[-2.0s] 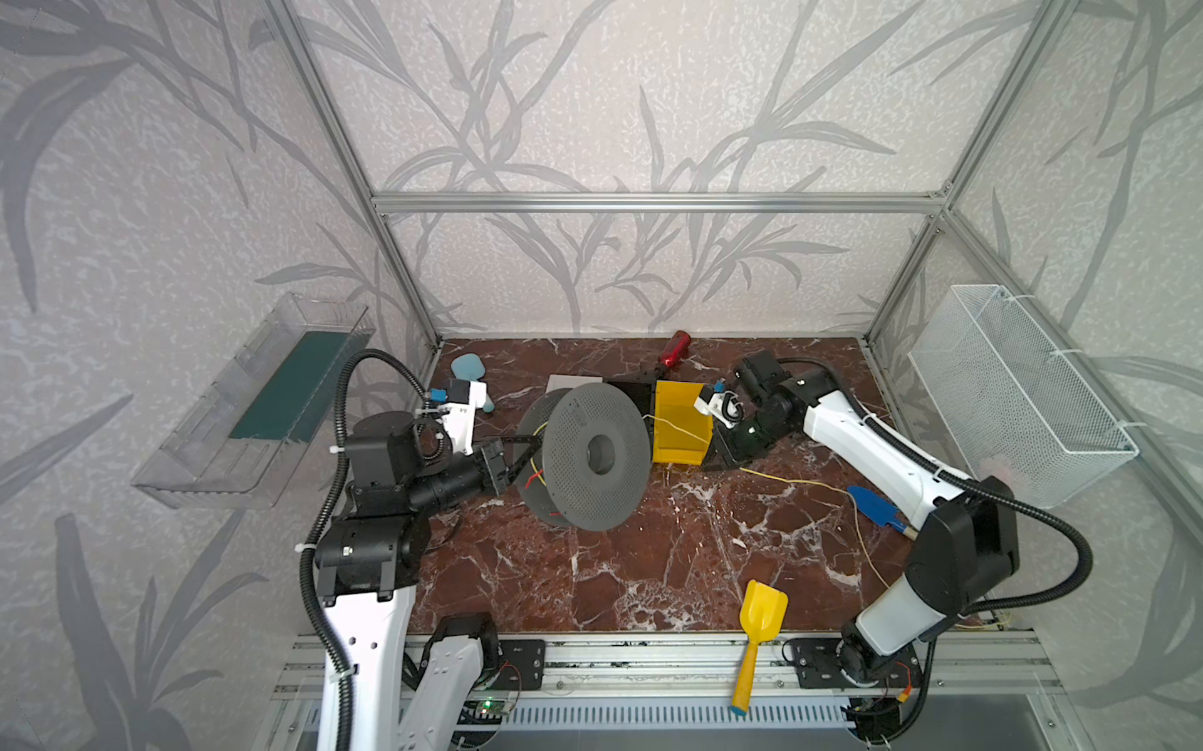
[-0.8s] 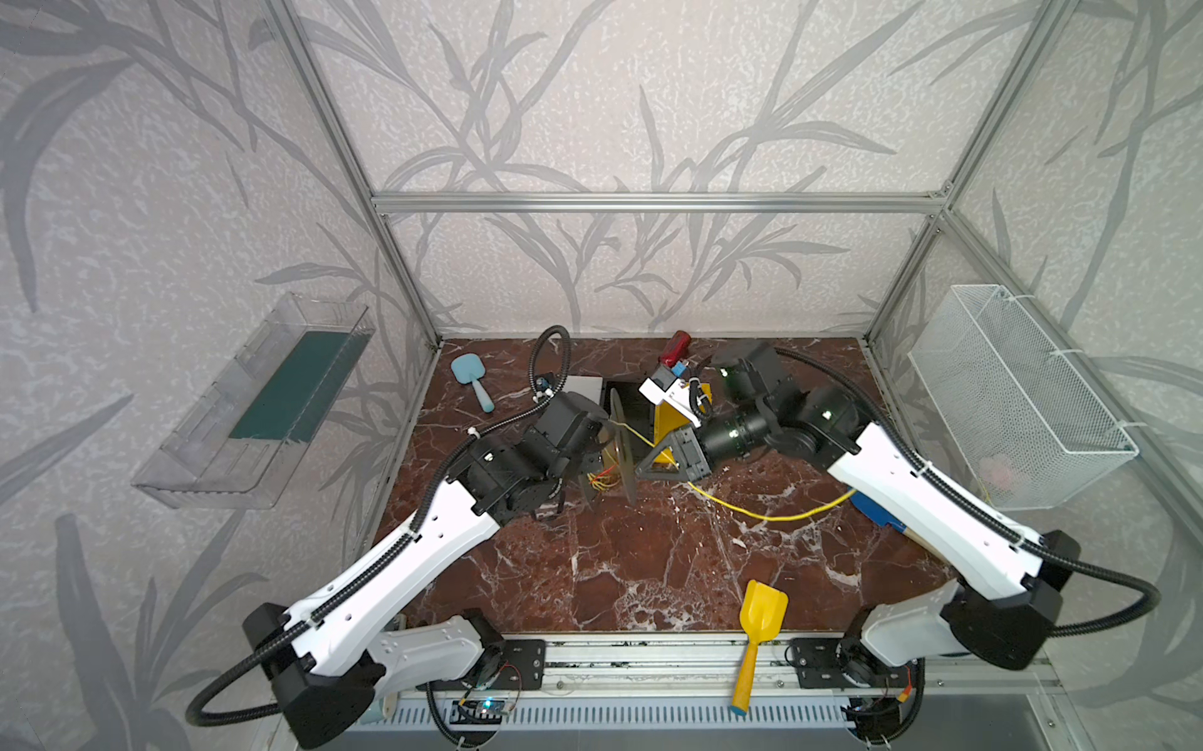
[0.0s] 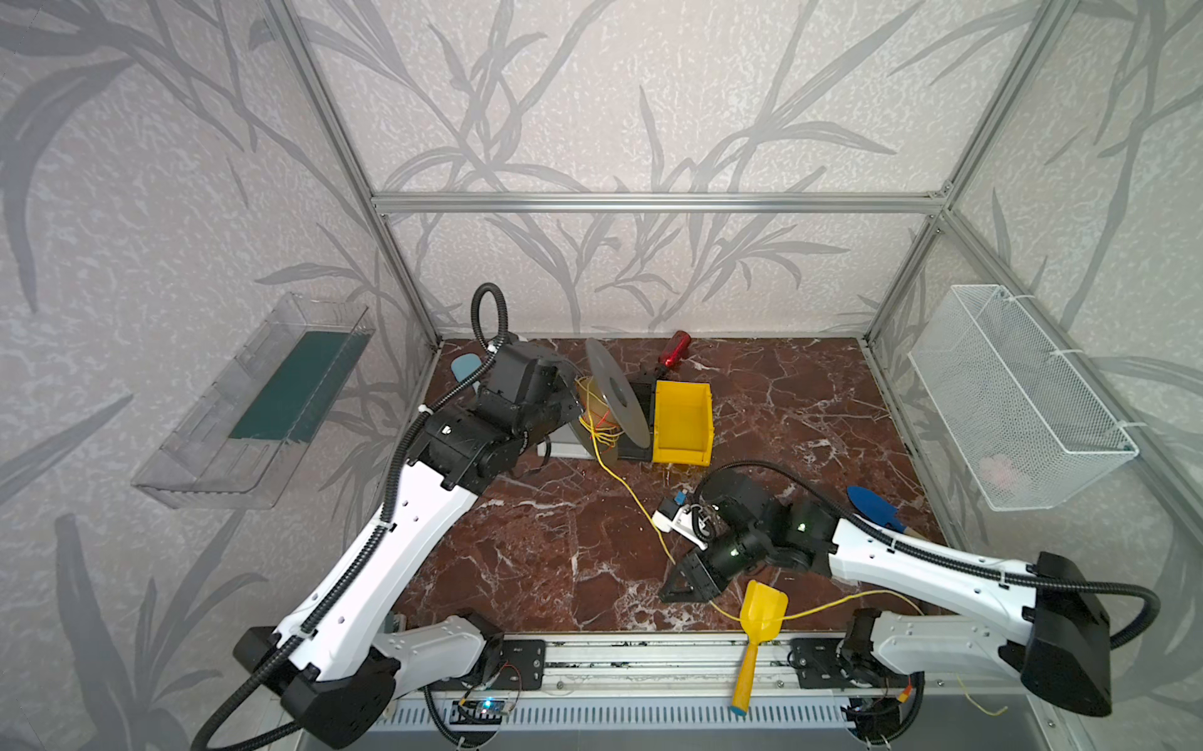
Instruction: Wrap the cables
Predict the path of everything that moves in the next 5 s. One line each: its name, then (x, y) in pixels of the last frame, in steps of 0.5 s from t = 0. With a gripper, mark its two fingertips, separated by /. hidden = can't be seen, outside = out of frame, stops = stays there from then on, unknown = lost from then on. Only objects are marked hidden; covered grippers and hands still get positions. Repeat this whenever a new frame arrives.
grey cable spool: (600, 398) (581, 395) (592, 437) (611, 492) (618, 455) (618, 418) (618, 389) (606, 384) (624, 391) (626, 391) (620, 411)
yellow cable: (684, 569) (698, 547) (729, 503) (733, 478) (718, 542) (748, 513) (738, 383) (606, 366) (646, 400) (754, 447) (747, 464)
robot's left gripper: (566, 393)/(567, 392) (541, 380)/(541, 379) (544, 428)/(545, 428) (573, 498)/(574, 498) (589, 478)/(590, 478) (605, 439)/(605, 439) (607, 422)/(608, 422) (586, 408)/(586, 408) (587, 421)/(588, 421) (589, 425)/(590, 425) (577, 436)/(577, 436)
robot's right gripper: (660, 599)/(666, 593) (681, 580)/(682, 580) (694, 490)/(695, 490) (677, 431)/(678, 432) (620, 421)/(621, 421) (630, 508)/(636, 506) (650, 528)/(663, 522) (687, 546)/(697, 523) (726, 434)/(749, 414) (728, 408)/(754, 393) (728, 477)/(749, 471)

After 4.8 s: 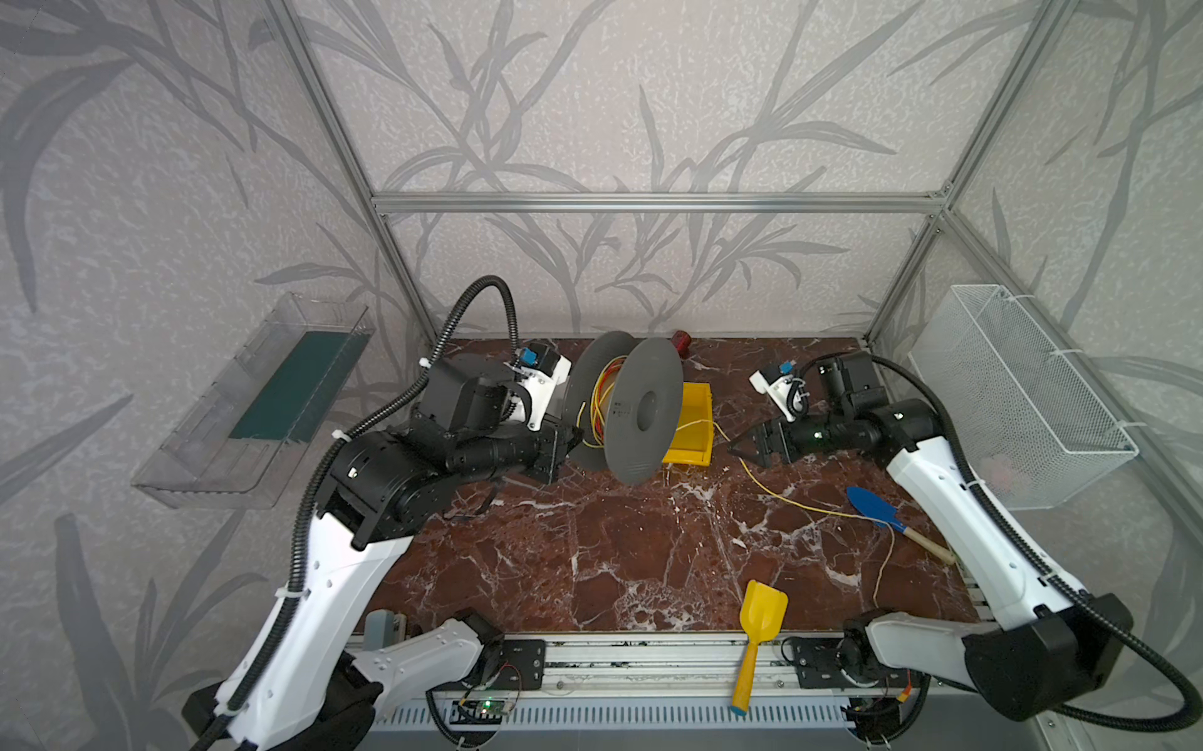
grey cable spool: (622, 407) (617, 417) (612, 426) (617, 442) (625, 429) (617, 375) (629, 389) (624, 387) (615, 390) (605, 397) (605, 413)
yellow cable: (748, 473) (745, 450) (742, 427) (711, 377) (694, 387) (723, 533) (680, 531) (657, 522) (671, 492) (693, 454) (708, 422)
robot's left gripper: (582, 434)/(583, 435) (576, 437)/(576, 437) (566, 439)/(567, 439) (573, 475)/(573, 475) (598, 448)/(598, 448) (594, 401)/(595, 401) (612, 418)/(613, 417) (601, 427)/(601, 427) (598, 391)/(599, 391) (571, 384)/(571, 384) (562, 456)/(562, 456)
robot's right gripper: (728, 447)/(751, 437) (731, 501)/(748, 498) (729, 486)/(730, 486) (702, 375)/(703, 376) (636, 350)/(636, 350) (642, 471)/(643, 470) (648, 526)/(649, 525) (633, 539)/(636, 538) (639, 563)/(641, 562) (705, 488)/(706, 488) (707, 404)/(708, 404)

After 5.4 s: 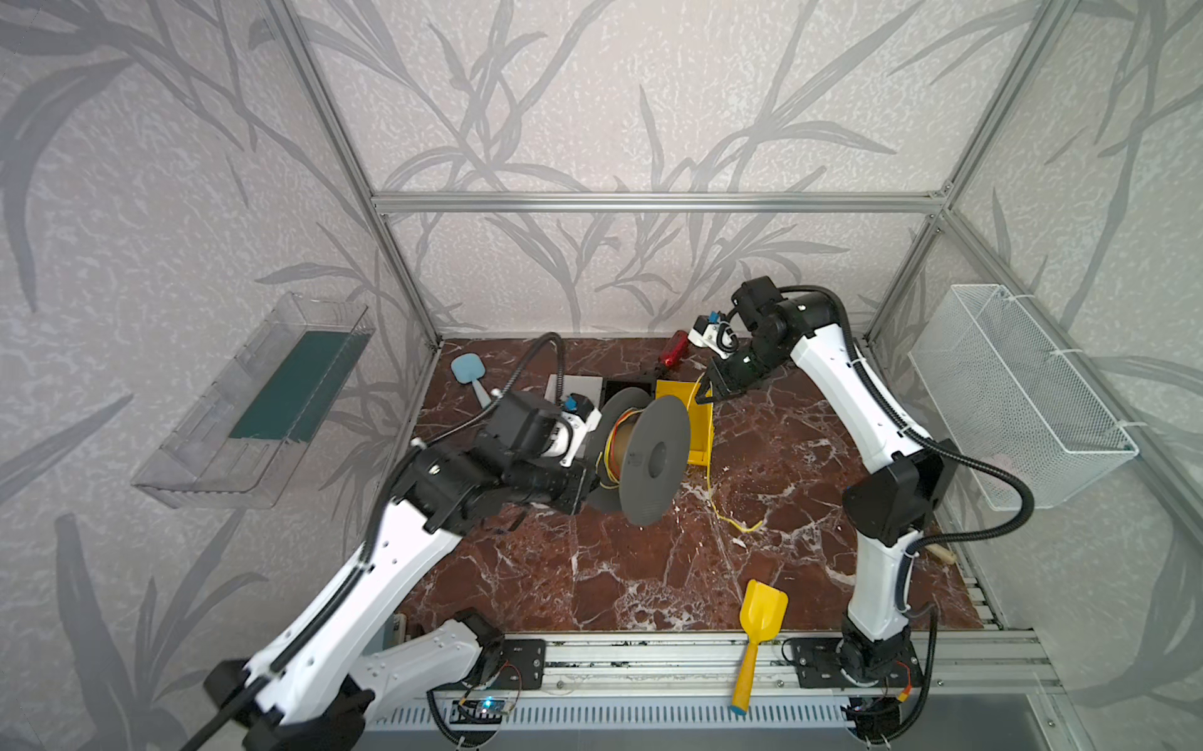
grey cable spool: (635, 456) (644, 453) (645, 460) (638, 458) (626, 439) (610, 425) (592, 411) (593, 422) (607, 450) (620, 477) (624, 486)
yellow cable: (699, 411) (672, 473) (677, 511) (678, 496) (674, 447) (649, 457) (619, 482) (615, 505) (627, 527) (640, 549) (648, 545)
robot's left gripper: (599, 484)/(600, 485) (596, 474)/(597, 474) (613, 483)/(614, 483) (624, 485)/(624, 485) (614, 480)/(614, 480) (585, 453)/(585, 453) (577, 440)/(577, 440) (573, 477)/(573, 476) (583, 493)/(583, 493) (601, 495)/(601, 495) (611, 491)/(612, 491)
robot's right gripper: (697, 400)/(698, 400) (680, 411)/(681, 411) (666, 481)/(667, 481) (659, 497)/(669, 494) (674, 506)/(675, 506) (691, 561)/(692, 560) (697, 559)/(699, 558) (688, 540)/(706, 517) (647, 480)/(664, 458) (618, 504)/(644, 477) (642, 490)/(647, 486)

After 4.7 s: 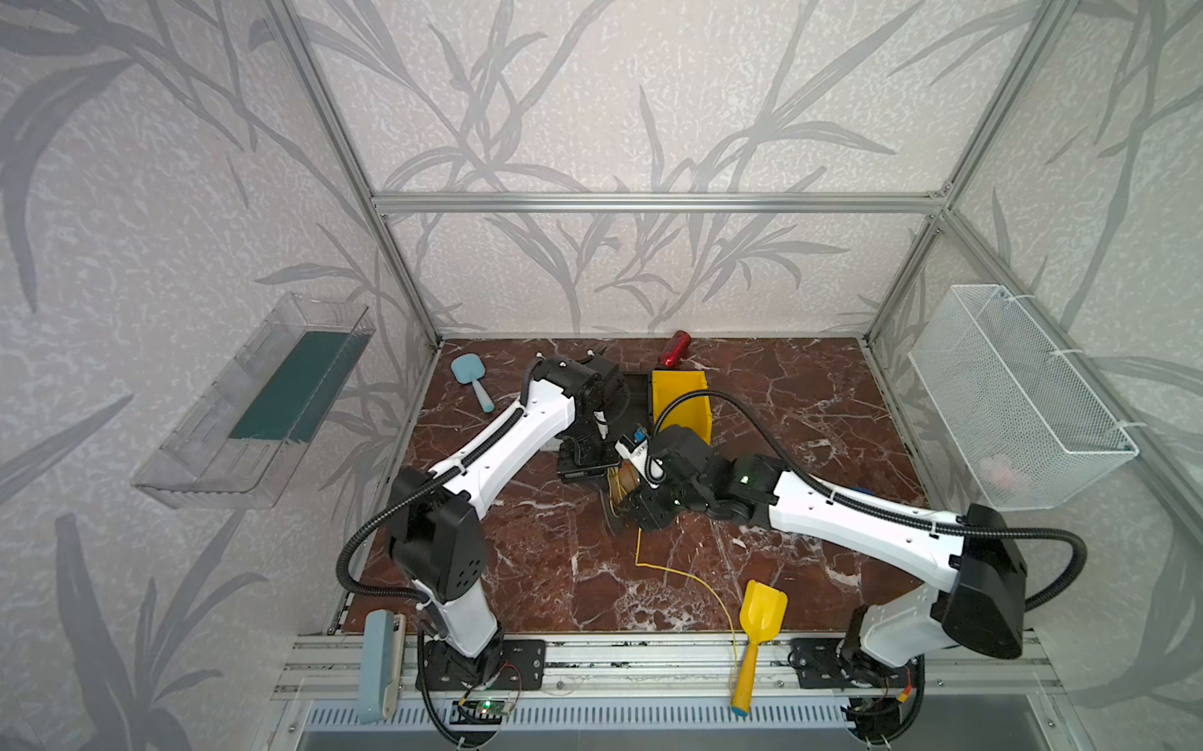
grey cable spool: (626, 488) (622, 484) (616, 492) (615, 496) (604, 502) (603, 503) (602, 503) (599, 502) (597, 477) (598, 451) (596, 436)
yellow cable: (645, 558) (650, 536) (659, 523) (659, 529) (655, 536) (655, 541) (649, 550) (631, 565) (629, 544) (622, 518) (621, 489)
robot's left gripper: (607, 494)/(607, 494) (611, 489)/(612, 489) (580, 492)/(606, 486) (583, 499)/(610, 491) (563, 487)/(594, 473) (568, 491)/(598, 478) (568, 489)/(574, 487) (570, 484)/(573, 483) (553, 445)/(555, 444) (575, 440)/(577, 438) (569, 418)/(571, 416)
robot's right gripper: (621, 505)/(648, 481) (644, 481)/(646, 480) (628, 479)/(629, 478) (629, 489)/(631, 487) (620, 497)/(622, 495) (626, 500)/(627, 498) (622, 505)/(624, 503) (617, 529)/(642, 497) (654, 556)/(667, 520) (642, 576)/(643, 543) (669, 578)/(669, 576)

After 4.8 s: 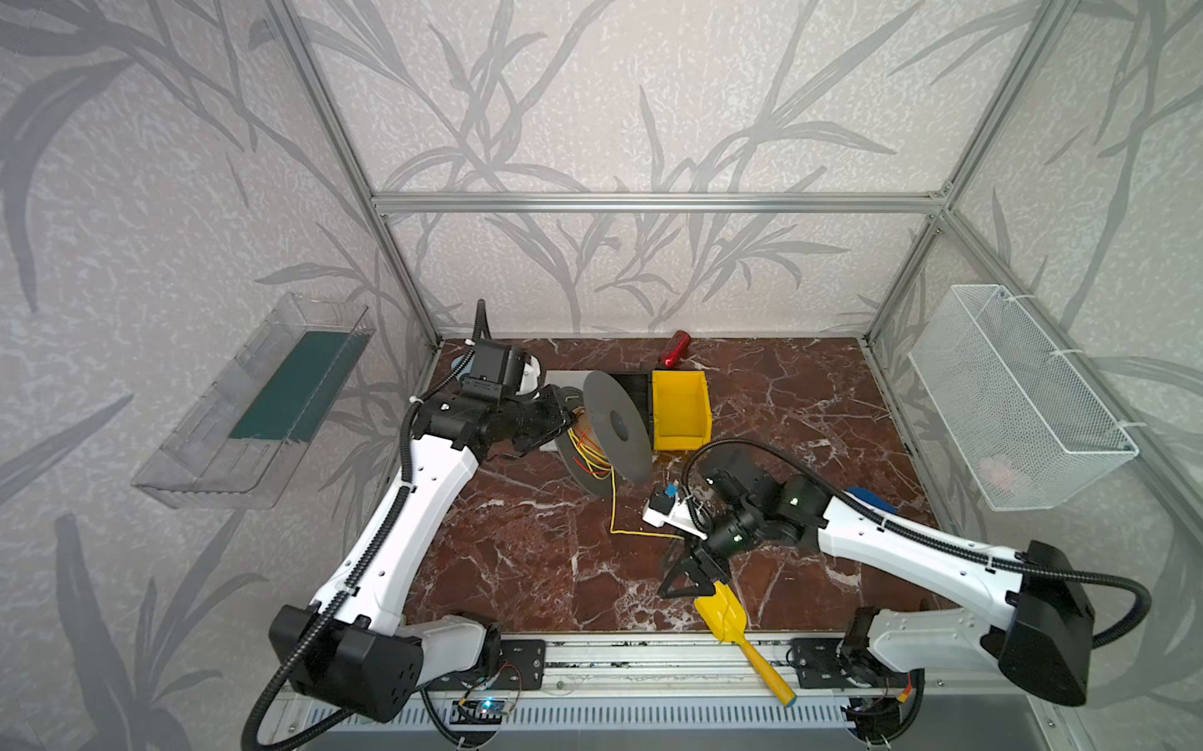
grey cable spool: (601, 434) (589, 439) (583, 454) (603, 486) (614, 439) (604, 400) (606, 396) (605, 386) (608, 382) (600, 390) (603, 414)
yellow cable: (613, 498) (633, 476) (648, 455) (646, 440) (644, 422) (630, 428) (623, 422) (610, 410) (610, 412) (610, 426) (610, 452)
robot's left gripper: (574, 420)/(576, 418) (548, 406)/(550, 405) (554, 457)/(555, 456) (582, 486)/(585, 486) (586, 451)/(589, 451) (586, 427)/(588, 426) (589, 428)/(591, 428) (590, 409)/(592, 408) (589, 410)/(591, 409) (583, 408)/(583, 407) (581, 435)/(583, 434)
robot's right gripper: (660, 593)/(662, 568) (685, 546)/(686, 546) (687, 436)/(688, 436) (648, 394)/(649, 394) (617, 429)/(618, 429) (634, 507)/(635, 507) (630, 536)/(631, 535) (585, 514)/(586, 513) (636, 560)/(637, 558) (681, 496)/(682, 495) (674, 503)/(676, 502)

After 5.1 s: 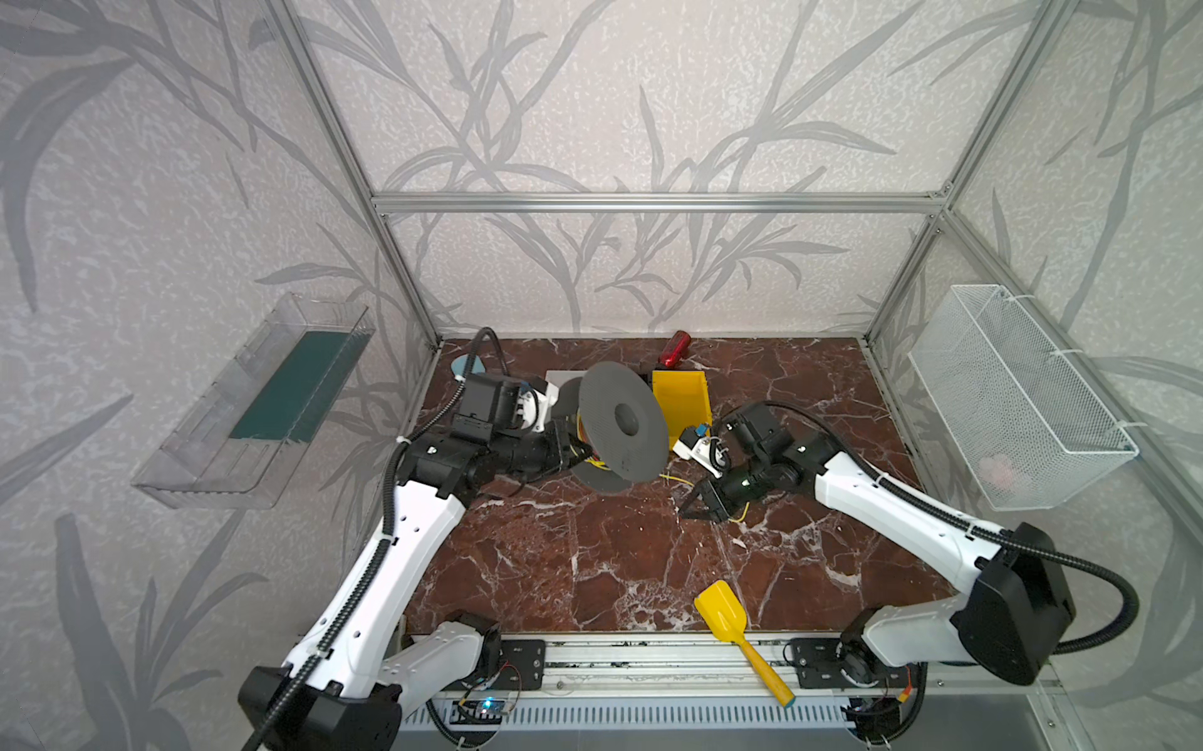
grey cable spool: (611, 428) (636, 484) (645, 506) stops
yellow cable: (613, 464) (631, 489) (642, 499) (647, 505) (649, 511) (649, 511) (649, 511) (649, 511) (649, 511) (649, 511) (649, 500)
robot's left gripper: (592, 455)/(593, 454) (610, 505)/(612, 505) (618, 522)/(619, 522) stops
robot's right gripper: (681, 514)/(682, 514) (693, 517)/(695, 516) (683, 517)/(702, 507) (707, 492)/(725, 486) (719, 545)/(732, 544) (717, 550)/(722, 549) (718, 542)/(720, 542) (719, 526)/(737, 523) (714, 539)/(729, 539) (718, 538)/(720, 538) (711, 458)/(713, 458)

